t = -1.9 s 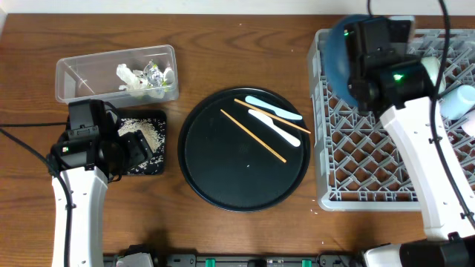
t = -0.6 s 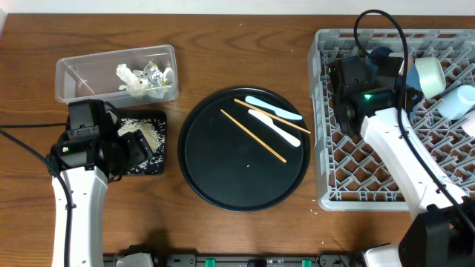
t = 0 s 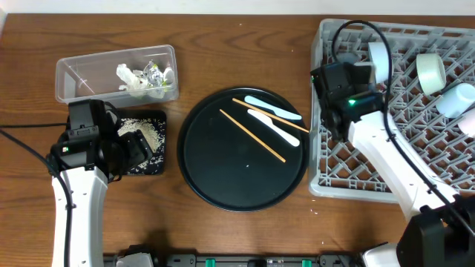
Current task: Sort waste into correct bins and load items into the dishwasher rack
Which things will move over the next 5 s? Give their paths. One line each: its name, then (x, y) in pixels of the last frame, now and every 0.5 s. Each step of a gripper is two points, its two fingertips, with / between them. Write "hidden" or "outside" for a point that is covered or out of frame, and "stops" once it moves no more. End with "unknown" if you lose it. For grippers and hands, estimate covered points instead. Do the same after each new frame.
dark blue bowl: (347, 83) (346, 89) (344, 94) (343, 99) (344, 101) stops
robot's left gripper: (118, 165)/(146, 150) (118, 165)/(146, 150) (118, 165)/(146, 150) (117, 165)/(147, 149) (117, 165)/(147, 149) (117, 165)/(147, 149) (120, 165)/(150, 148) (153, 178)/(180, 167) (182, 188)/(205, 177) (191, 196)/(205, 184) (194, 187)/(195, 187)
robot's right gripper: (358, 105)/(379, 105) (326, 111)/(362, 110) (314, 99)/(350, 96) (284, 129)/(306, 120) (289, 154)/(300, 150) (306, 160)/(320, 156) (297, 150)/(314, 146) (282, 142)/(296, 137) (282, 136)/(295, 131) (285, 128)/(297, 123) (287, 131)/(300, 126)

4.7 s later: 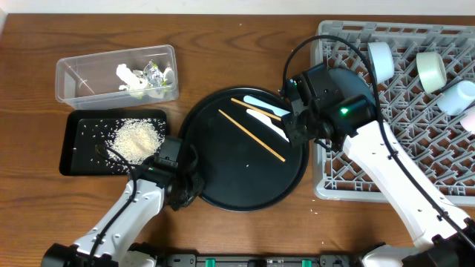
round black tray: (243, 148) (235, 140) (229, 132) (229, 132) (232, 131) (232, 132) (232, 139) (232, 143) stops
wooden chopstick: (252, 136) (246, 128) (240, 120) (241, 120) (242, 119) (244, 120) (244, 131) (245, 139) stops
wooden chopstick: (269, 115) (265, 108) (261, 102) (260, 102) (262, 99) (263, 103) (268, 121) (271, 135) stops
white plastic knife: (272, 127) (267, 121) (262, 115) (262, 114) (263, 112) (264, 115) (266, 133) (267, 146) stops
light blue plastic knife: (272, 108) (268, 102) (263, 96) (264, 96) (265, 93) (266, 97) (271, 118) (275, 133) stops
robot's left gripper: (196, 192)/(200, 188) (187, 182)/(188, 181) (172, 169)/(181, 162) (181, 169)/(189, 163) (188, 162)/(196, 158) (205, 176)/(214, 172) (191, 177)/(200, 173) (180, 159)/(190, 155) (175, 164)/(188, 160) (145, 175)/(167, 168) (141, 175)/(164, 167)
robot's right gripper: (285, 129)/(298, 124) (287, 131)/(300, 126) (288, 131)/(301, 126) (288, 131)/(301, 126) (288, 130)/(301, 125) (288, 131)/(301, 126) (288, 131)/(301, 126) (288, 131)/(301, 126) (276, 128)/(292, 122) (237, 142)/(253, 139) (242, 147)/(254, 146)

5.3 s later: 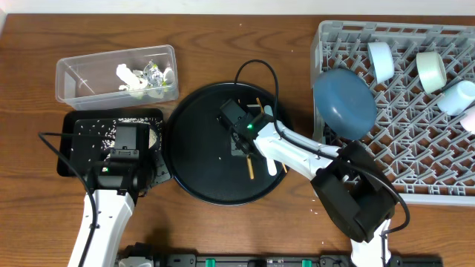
wooden chopstick: (245, 139) (246, 143) (246, 144) (301, 130) (355, 116) (410, 102) (404, 113) (399, 123) (391, 138) stops
robot's right gripper: (246, 145)/(253, 145) (246, 149)/(248, 149) (247, 150)/(247, 150) (259, 123)/(259, 123) (357, 96)/(357, 96) (410, 111)/(410, 111) (404, 128)/(404, 128) (402, 128)/(405, 128) (396, 125)/(402, 125) (354, 81)/(370, 79) (265, 121)/(277, 114)

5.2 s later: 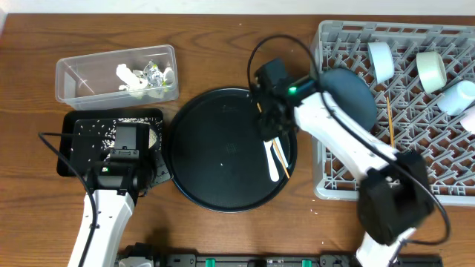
white plastic knife: (269, 151) (269, 151) (269, 151) (269, 152) (270, 152) (273, 148) (289, 131) (335, 117) (406, 112) (401, 125) (392, 132)
robot's right gripper: (260, 135)/(272, 129) (258, 154)/(270, 149) (263, 160)/(275, 157) (269, 158)/(274, 157) (271, 159)/(274, 159) (273, 161)/(274, 161) (270, 138)/(270, 137) (347, 116)/(347, 116) (413, 121)/(413, 121) (402, 131)/(402, 131) (395, 133)/(402, 133)

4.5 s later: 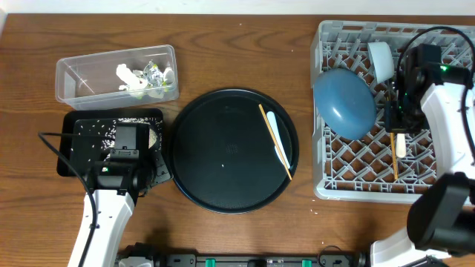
round black tray: (233, 151) (233, 151) (233, 151) (233, 151) (233, 151) (233, 151) (233, 151) (233, 151) (227, 157) (223, 162) (224, 162)
wooden chopstick: (275, 142) (275, 142) (275, 142) (275, 142) (275, 142) (275, 142) (271, 144) (267, 146) (263, 148) (264, 139) (298, 111)
white plastic knife: (401, 125) (392, 132) (382, 140) hidden hidden (382, 140) stops
light blue plastic knife: (278, 140) (278, 140) (278, 140) (278, 140) (278, 140) (278, 140) (278, 140) (278, 140) (272, 143) (269, 147) (271, 150)
robot's right gripper: (402, 131)/(402, 131) (395, 133)/(402, 133) (371, 99)/(386, 100) (280, 114)/(293, 108) (265, 135)/(276, 130) (265, 139)/(275, 135) (263, 143)/(271, 140) (266, 143)/(272, 141) (261, 146)/(261, 146) (263, 149)/(263, 149) (299, 105)/(299, 105)

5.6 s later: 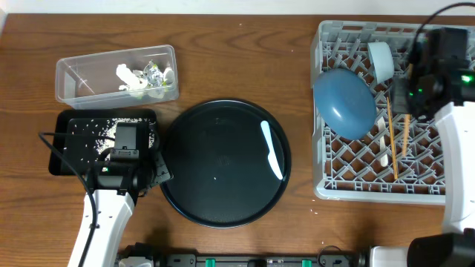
wooden chopstick: (409, 102) (430, 125) (408, 139) (412, 142) hidden (412, 142) stops
robot's right gripper: (410, 101)/(410, 101) (432, 121)/(432, 121) (413, 123)/(434, 124) (379, 107)/(419, 107) (294, 115)/(329, 97) (253, 144)/(283, 128) (258, 152)/(279, 146) (264, 149)/(280, 145) (263, 146)/(277, 142) (258, 151)/(273, 146) (261, 149)/(270, 147)

